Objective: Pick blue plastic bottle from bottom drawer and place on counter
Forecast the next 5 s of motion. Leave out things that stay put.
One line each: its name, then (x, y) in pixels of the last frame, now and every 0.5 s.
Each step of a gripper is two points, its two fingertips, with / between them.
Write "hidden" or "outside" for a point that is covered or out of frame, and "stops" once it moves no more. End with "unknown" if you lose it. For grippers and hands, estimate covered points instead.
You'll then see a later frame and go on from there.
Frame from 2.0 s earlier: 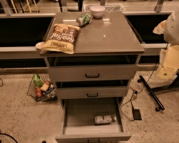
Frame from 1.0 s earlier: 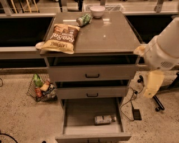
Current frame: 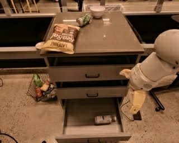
robot gripper: (120, 73)/(132, 113) (121, 79)/(131, 116) (118, 84)/(126, 118) (115, 88)/(121, 119) (113, 92)/(118, 121) (112, 94)/(118, 122) (112, 99)/(117, 125) (111, 101)/(115, 125) (109, 102)/(113, 126) (107, 104)/(111, 126) (106, 106)/(110, 128)

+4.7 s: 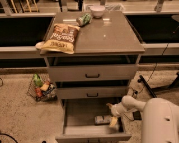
clear plastic bottle with blue-white label: (105, 120) (105, 120) (105, 120) (105, 120) (105, 120) (104, 120) (105, 119) (107, 117) (110, 112) (111, 107) (113, 102)
robot gripper: (107, 104)/(110, 127) (105, 106)/(109, 128) (104, 108)/(108, 128) (103, 110)/(107, 128) (103, 115)/(104, 123) (102, 115)/(104, 124) (103, 114)/(104, 123) (105, 112)/(106, 121) (108, 106)/(110, 116) (109, 102)/(112, 112) (111, 97)/(115, 107)

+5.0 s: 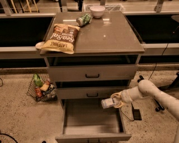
clear plastic bottle with blue-white label: (113, 102) (114, 99) (115, 96) (120, 86) (124, 77) (124, 75) (125, 70) (127, 61) (126, 55) (124, 50) (122, 44)
robot gripper: (111, 97)/(115, 107) (112, 93)/(116, 104) (112, 90)/(117, 101) (118, 80)/(123, 92) (121, 70)/(127, 82) (121, 69)/(127, 81) (122, 63)/(129, 75) (123, 54)/(131, 66) (121, 47)/(130, 60) (119, 42)/(127, 55) (118, 36)/(126, 50)

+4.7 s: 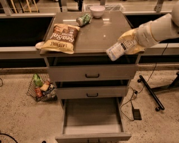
clear plastic bottle with blue-white label: (123, 49) (122, 42) (121, 36) (118, 30) (113, 28) (111, 28) (110, 28) (110, 28) (110, 30) (110, 31) (111, 32)
robot gripper: (118, 40)/(126, 54) (117, 34)/(125, 48) (116, 28)/(124, 43) (114, 22)/(121, 38) (111, 20)/(114, 36) (110, 21)/(111, 37) (110, 21)/(110, 37) (110, 22)/(109, 36) (111, 24)/(108, 37) (112, 26)/(108, 38) (112, 27)/(109, 39)

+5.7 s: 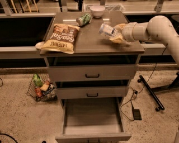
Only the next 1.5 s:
robot gripper: (114, 28)/(110, 39) (113, 29)/(109, 41) (118, 24)/(110, 44) (122, 20)/(110, 48)

